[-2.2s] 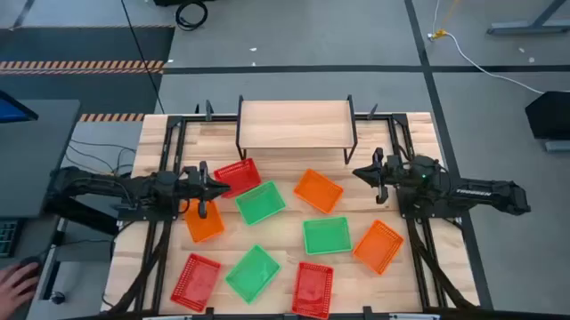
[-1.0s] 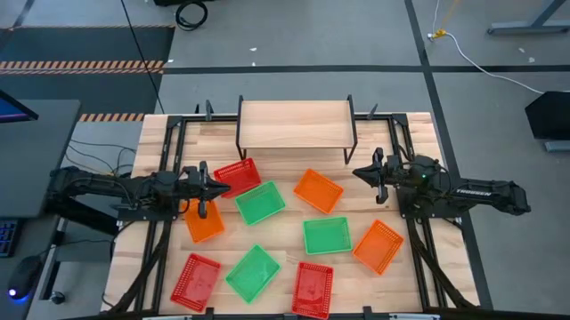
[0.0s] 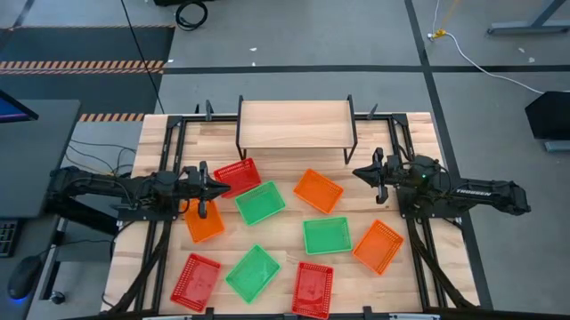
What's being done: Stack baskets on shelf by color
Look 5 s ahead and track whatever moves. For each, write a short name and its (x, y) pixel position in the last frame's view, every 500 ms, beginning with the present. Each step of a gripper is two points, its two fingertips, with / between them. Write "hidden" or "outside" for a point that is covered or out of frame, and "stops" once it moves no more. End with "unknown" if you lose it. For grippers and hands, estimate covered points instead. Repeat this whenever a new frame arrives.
robot's left gripper: (231, 187)/(231, 188) (231, 185)/(231, 187) (225, 171)/(225, 172) (252, 165)/(252, 167) (264, 149)/(264, 150) (219, 168)/(223, 178) (206, 199)/(212, 214) (201, 222)/(207, 238) (201, 230)/(208, 245) (201, 224)/(208, 238) (211, 231)/(213, 236)
robot's right gripper: (352, 171)/(352, 170) (352, 171)/(352, 170) (352, 171)/(352, 170) (353, 170)/(353, 169) (373, 151)/(373, 151) (376, 129)/(376, 128) (326, 133)/(326, 133) (309, 142)/(309, 142) (313, 137)/(309, 132) stops

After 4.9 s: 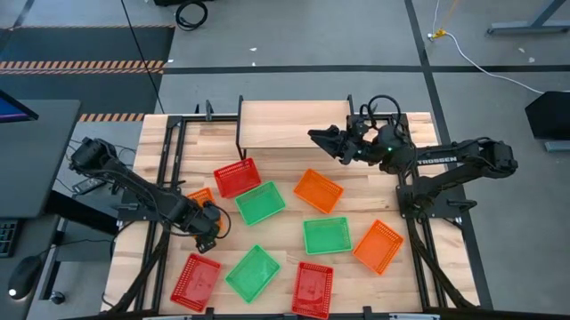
orange plastic basket: (202, 213) (202, 208) (206, 182) (229, 140) (256, 128) (256, 123) (257, 118) stops
robot's left gripper: (206, 227)/(209, 236) (209, 232)/(209, 232) (207, 204)/(207, 204) (235, 159)/(235, 159) (262, 150)/(262, 151) (259, 142)/(259, 142) (259, 134)/(260, 140) (263, 122)/(264, 129) (268, 136)/(270, 143) (272, 149)/(275, 157) (267, 156)/(270, 165)
robot's right gripper: (311, 136)/(308, 130) (308, 136)/(307, 131) (310, 129)/(309, 125) (314, 127)/(309, 125) (320, 137)/(311, 135) (319, 141)/(310, 139) (319, 141)/(310, 139) (319, 143)/(311, 139) (323, 128)/(314, 126) (313, 169)/(310, 160) (331, 216)/(331, 204)

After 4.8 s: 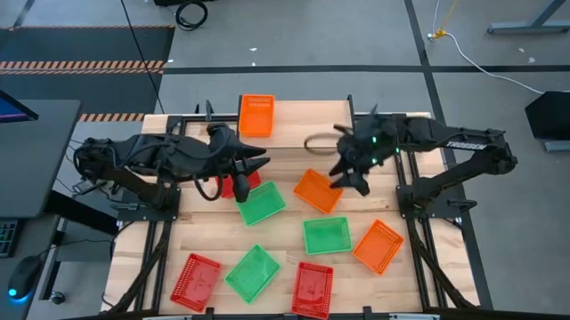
red plastic basket: (313, 290) (313, 290) (313, 290) (313, 290) (313, 290) (313, 290) (313, 289) (308, 281) (297, 279) (309, 207) (319, 179)
robot's left gripper: (267, 151)/(270, 159) (263, 171)/(266, 181) (257, 191)/(259, 200) (268, 205)/(271, 214) (270, 222)/(273, 231) (269, 224)/(272, 232) (269, 222)/(272, 231) (269, 222)/(271, 230) (268, 219)/(270, 227) (278, 205)/(281, 214) (236, 169)/(237, 180)
robot's right gripper: (330, 190)/(329, 179) (329, 264)/(331, 251) (327, 314)/(330, 300) (329, 318)/(328, 303) (333, 311)/(324, 296) (337, 299)/(327, 286) (337, 290)/(328, 280) (328, 291)/(327, 290) (316, 286)/(315, 285) (316, 222)/(316, 221) (306, 155)/(306, 155)

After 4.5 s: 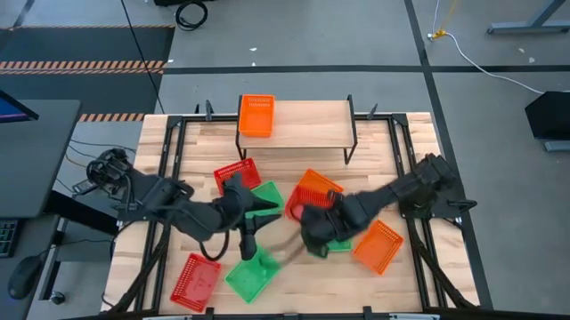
red plastic basket: (309, 207) (319, 179) (329, 151) (339, 124) stops
robot's left gripper: (278, 205)/(281, 214) (236, 169)/(237, 180) (232, 168)/(233, 178) (232, 168)/(234, 178) (232, 164)/(234, 174) (232, 164)/(234, 174) (231, 167)/(232, 177) (228, 174)/(229, 184) stops
robot's right gripper: (316, 222)/(316, 221) (306, 155)/(306, 155) (317, 127)/(318, 126) (323, 133)/(325, 133) (321, 127)/(324, 127) (322, 127)/(325, 127) (319, 127)/(321, 128) (320, 131)/(322, 132) (319, 133)/(322, 133) (315, 126)/(323, 125) (296, 152)/(300, 145)

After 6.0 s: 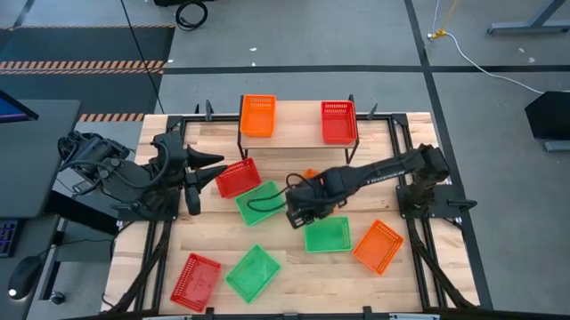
green plastic basket: (327, 235) (327, 235) (327, 235) (330, 234) (333, 230) (326, 239) (304, 221) (290, 169) (294, 149) (299, 129) (299, 116)
robot's left gripper: (225, 158)/(228, 166) (226, 162)/(229, 171) (226, 165)/(229, 174) (226, 165)/(229, 173) (226, 163)/(229, 172) (226, 163)/(229, 172) (226, 163)/(229, 172) (226, 163)/(229, 172) (225, 158)/(228, 166) (223, 149)/(227, 156) (224, 143)/(228, 150)
robot's right gripper: (306, 219)/(314, 216) (295, 239)/(306, 237) (300, 237)/(311, 235) (305, 236)/(315, 234) (309, 237)/(313, 236) (305, 247)/(306, 246) (289, 230)/(290, 229) (287, 191)/(287, 190) (294, 164)/(294, 163) (298, 137)/(298, 137) (296, 134)/(296, 134)

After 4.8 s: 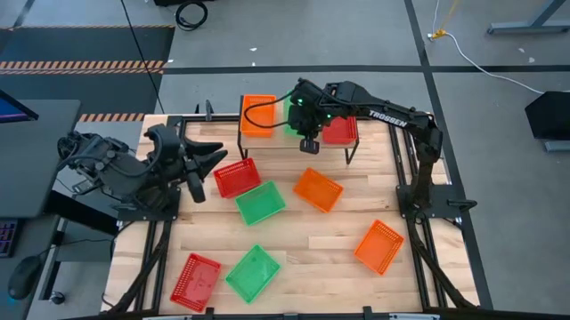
robot's left gripper: (224, 144)/(228, 151) (224, 144)/(228, 150) (224, 144)/(228, 150) (224, 144)/(228, 151) (224, 144)/(228, 151) (224, 144)/(228, 151) (224, 144)/(228, 151) (228, 149)/(232, 156) (235, 156)/(239, 164) stops
robot's right gripper: (298, 135)/(298, 134) (296, 135)/(296, 135) (296, 135)/(296, 134) (296, 136)/(296, 134) (296, 137)/(297, 131) (297, 146)/(298, 140) (303, 150)/(302, 139) (308, 151)/(307, 137) (299, 146)/(299, 135) (297, 146)/(298, 140) (294, 143)/(294, 143)

